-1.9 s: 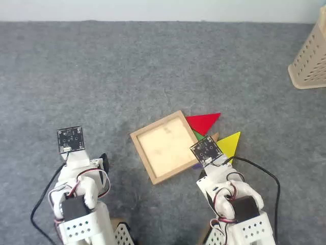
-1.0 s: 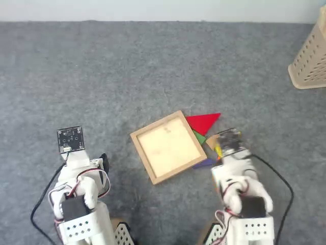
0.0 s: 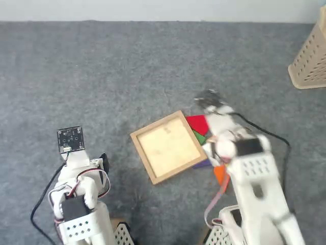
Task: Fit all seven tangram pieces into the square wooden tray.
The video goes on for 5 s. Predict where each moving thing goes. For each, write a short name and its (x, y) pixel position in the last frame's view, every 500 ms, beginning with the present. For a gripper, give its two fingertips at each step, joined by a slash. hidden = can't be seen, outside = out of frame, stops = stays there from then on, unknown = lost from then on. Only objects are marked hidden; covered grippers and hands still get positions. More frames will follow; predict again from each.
square wooden tray: (169, 148) (169, 148) (165, 148) (155, 160) (156, 162) (171, 150) (177, 146) stops
large red triangle: (203, 122) hidden (201, 122) (201, 122) (203, 120) (209, 114) (212, 112) stops
small blue triangle: hidden hidden hidden hidden hidden (196, 124) (203, 122) stops
green square: (197, 137) hidden hidden hidden hidden hidden hidden hidden hidden hidden (213, 132)
purple triangle: (202, 161) (202, 161) (202, 160) hidden hidden (211, 159) (214, 158) hidden hidden hidden hidden
orange parallelogram: (222, 174) (222, 174) hidden (224, 176) hidden (226, 185) (226, 185) (227, 186) (228, 187) (230, 187) (232, 186)
right gripper: (218, 144)/(224, 141) (190, 133)/(198, 129) (189, 134)/(195, 131) (179, 144)/(184, 141) (181, 146)/(187, 143) (197, 139)/(203, 137) (205, 141)/(211, 139) (212, 152)/(217, 149) (218, 160)/(223, 157) (222, 161)/(227, 158) (226, 163)/(231, 160)

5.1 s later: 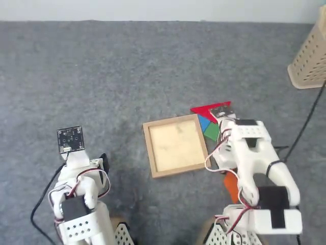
purple triangle: hidden (224, 154) hidden hidden hidden hidden hidden hidden (221, 149) stops
orange parallelogram: (231, 186) (229, 182) (229, 187) (228, 187) (227, 188) (227, 188) (228, 189) (228, 189) (234, 165) (235, 141) (234, 124)
right gripper: (225, 159)/(230, 156) (226, 144)/(231, 141) (218, 170)/(222, 166) (218, 170)/(223, 165) (219, 160)/(223, 155) (221, 163)/(228, 156) (222, 184)/(231, 173) (222, 182)/(230, 173) (229, 161)/(237, 153) (233, 138)/(242, 133) (232, 123)/(242, 121)

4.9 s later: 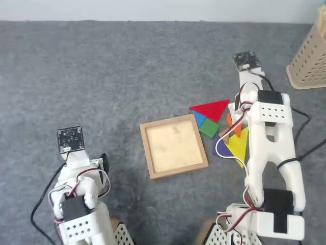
small brown triangle: (225, 135) hidden hidden hidden hidden hidden (223, 128) stops
orange parallelogram: (234, 124) hidden hidden hidden hidden hidden (231, 115) stops
large yellow triangle: (238, 145) (238, 145) (239, 145) (241, 145) (246, 145) (251, 144) (255, 144) (255, 145) (255, 146) (250, 147) (247, 149)
right gripper: (235, 121)/(245, 118) (225, 132)/(234, 130) (229, 139)/(236, 138) (234, 138)/(241, 137) (239, 137)/(245, 137) (243, 137)/(250, 137) (247, 136)/(254, 137) (253, 135)/(259, 136) (249, 136)/(257, 137) (242, 136)/(250, 136) (237, 138)/(244, 137)

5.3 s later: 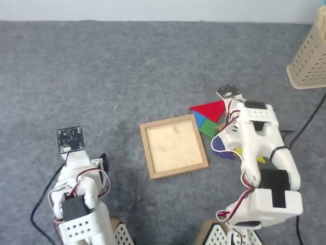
large yellow triangle: (248, 152) (247, 152) (247, 152) (247, 152) (247, 152) (245, 154) (243, 156) (241, 158) (241, 159) stops
right gripper: (235, 144)/(241, 141) (234, 145)/(241, 141) (234, 146)/(240, 142) (234, 148)/(240, 143) (235, 150)/(241, 145) (235, 147)/(241, 143) (234, 143)/(241, 140) (239, 136)/(245, 135) (245, 132)/(252, 132) (232, 152)/(238, 148) (231, 155)/(237, 151)

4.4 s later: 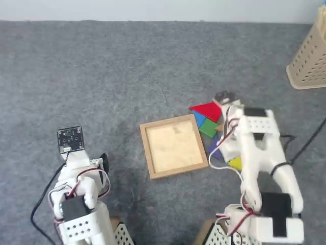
purple triangle: (216, 150) (216, 150) (216, 149) (215, 149) (215, 148) (214, 147) (211, 144) stops
large yellow triangle: (241, 159) (242, 160) (242, 161) (243, 162) (243, 162) (244, 165) (250, 174) (250, 174) hidden hidden (250, 165)
right gripper: (232, 152)/(238, 148) (231, 155)/(237, 150) (230, 158)/(236, 153) (228, 161)/(234, 155) (227, 163)/(234, 155) (228, 163)/(236, 155) (238, 159)/(246, 152) (247, 169)/(253, 161) (242, 175)/(249, 166) (238, 175)/(246, 167) (243, 162)/(250, 154)

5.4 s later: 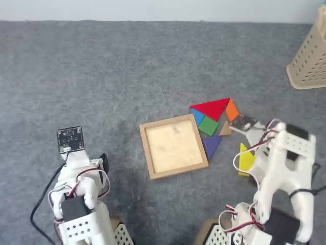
large yellow triangle: (249, 164) hidden hidden (243, 145) (243, 143) (242, 141) (245, 143) (247, 145) (248, 144) (246, 148) (242, 155)
right gripper: (252, 177)/(258, 168) (236, 170)/(244, 161) (229, 159)/(237, 151) (228, 148)/(235, 139) (228, 146)/(236, 138) (229, 145)/(237, 136) (231, 147)/(240, 137) (233, 153)/(241, 140) (233, 150)/(241, 138) (234, 145)/(242, 135) (235, 140)/(243, 131)

